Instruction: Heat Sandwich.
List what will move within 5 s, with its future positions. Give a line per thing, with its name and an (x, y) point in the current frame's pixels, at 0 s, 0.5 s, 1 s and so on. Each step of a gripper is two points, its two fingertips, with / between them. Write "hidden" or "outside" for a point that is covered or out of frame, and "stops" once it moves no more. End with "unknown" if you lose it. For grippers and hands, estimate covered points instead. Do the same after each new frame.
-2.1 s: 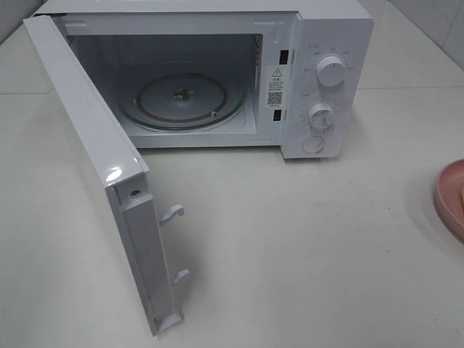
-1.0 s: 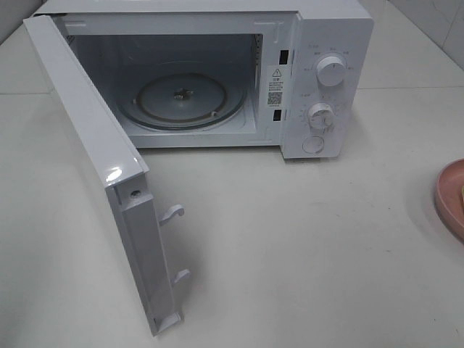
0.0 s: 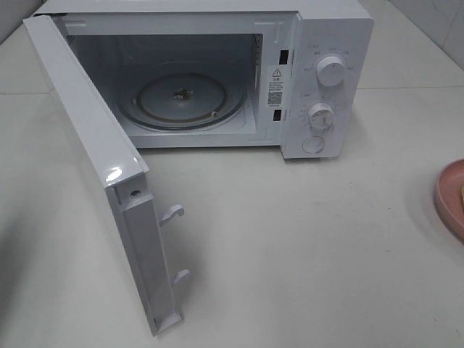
white microwave door: (102, 165) (102, 165) (104, 165) (120, 151) (153, 118) (173, 98) (173, 97) (173, 94) (173, 92) stops
black robot gripper: outside outside outside (89, 123)/(96, 163) (144, 110)/(155, 149) (197, 96)/(212, 134) (230, 78)/(251, 111) (259, 73)/(281, 103) (276, 71)/(299, 99) (278, 71)/(302, 98) (283, 71)/(303, 94)

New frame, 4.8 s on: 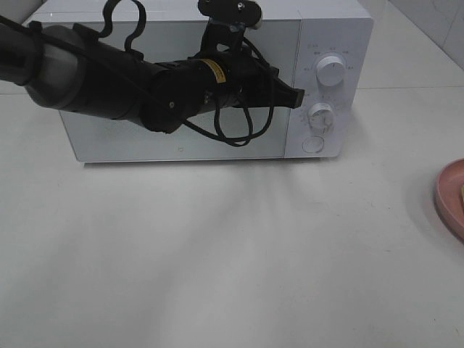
black robot gripper: (278, 72)/(303, 98) (289, 68)/(302, 89) (270, 74)/(275, 97) (251, 83)/(252, 111) (200, 106)/(203, 135) (89, 89)/(97, 117) outside outside outside outside outside

